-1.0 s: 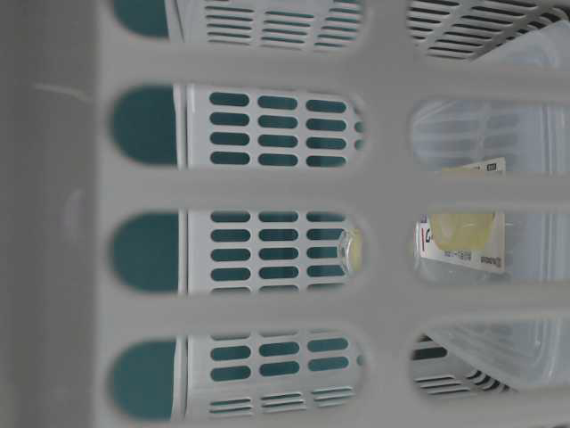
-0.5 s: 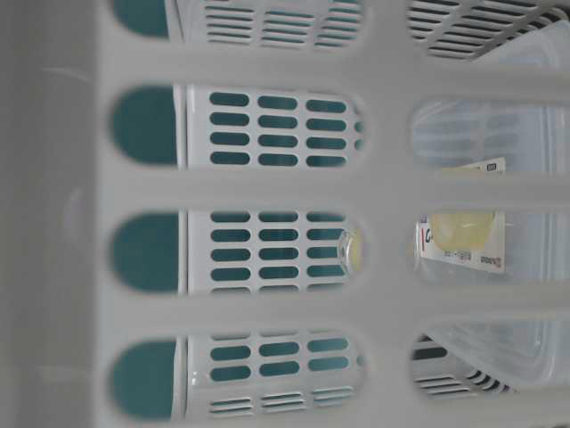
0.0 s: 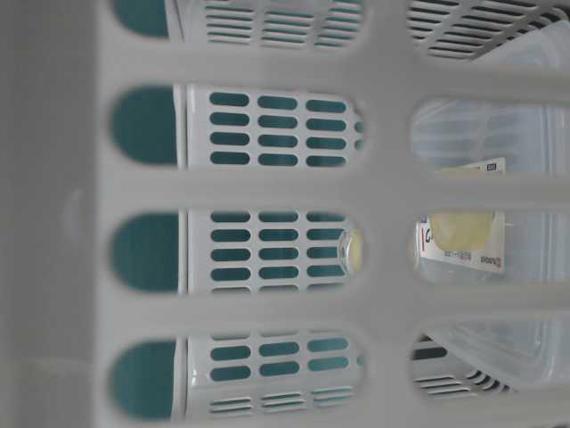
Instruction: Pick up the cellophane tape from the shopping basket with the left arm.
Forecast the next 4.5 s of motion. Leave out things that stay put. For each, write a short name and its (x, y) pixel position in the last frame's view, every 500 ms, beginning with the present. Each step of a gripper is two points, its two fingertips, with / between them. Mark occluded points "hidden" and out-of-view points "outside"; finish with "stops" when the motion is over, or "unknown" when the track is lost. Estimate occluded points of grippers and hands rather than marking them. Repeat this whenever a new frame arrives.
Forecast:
yellowish cellophane tape roll: (460, 210) (460, 210) (460, 210) (460, 210) (442, 207) (296, 198) hidden hidden hidden (91, 212)
black robot gripper: outside (207, 237)/(201, 225) (375, 223)/(361, 219) (445, 198)/(431, 195) (458, 207)/(439, 200) (324, 204)/(312, 199) outside outside outside outside

